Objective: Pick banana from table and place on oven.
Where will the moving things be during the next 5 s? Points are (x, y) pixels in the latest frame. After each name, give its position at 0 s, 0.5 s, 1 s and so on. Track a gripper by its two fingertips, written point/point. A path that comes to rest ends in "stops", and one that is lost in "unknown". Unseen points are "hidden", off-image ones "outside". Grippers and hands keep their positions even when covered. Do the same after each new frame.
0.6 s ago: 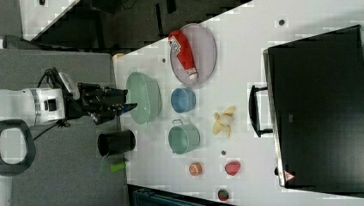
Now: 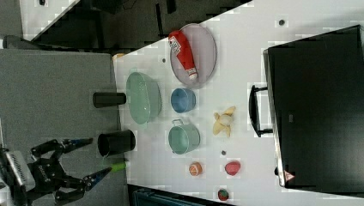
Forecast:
peeled yellow toy banana: (224, 121) (224, 121) (224, 121) (222, 123) (220, 124) (204, 127) (175, 131) (146, 135) (158, 135) (214, 135) (270, 135)
black two-finger gripper: (93, 140)/(111, 169) (148, 127)/(163, 151) (199, 114)/(212, 134) (208, 113)/(219, 129) (217, 113)/(225, 124) (207, 113)/(214, 122) (179, 115)/(185, 123) (152, 116)/(158, 125) (164, 116)/(171, 129) (216, 116)/(226, 132) (269, 116)/(281, 136)

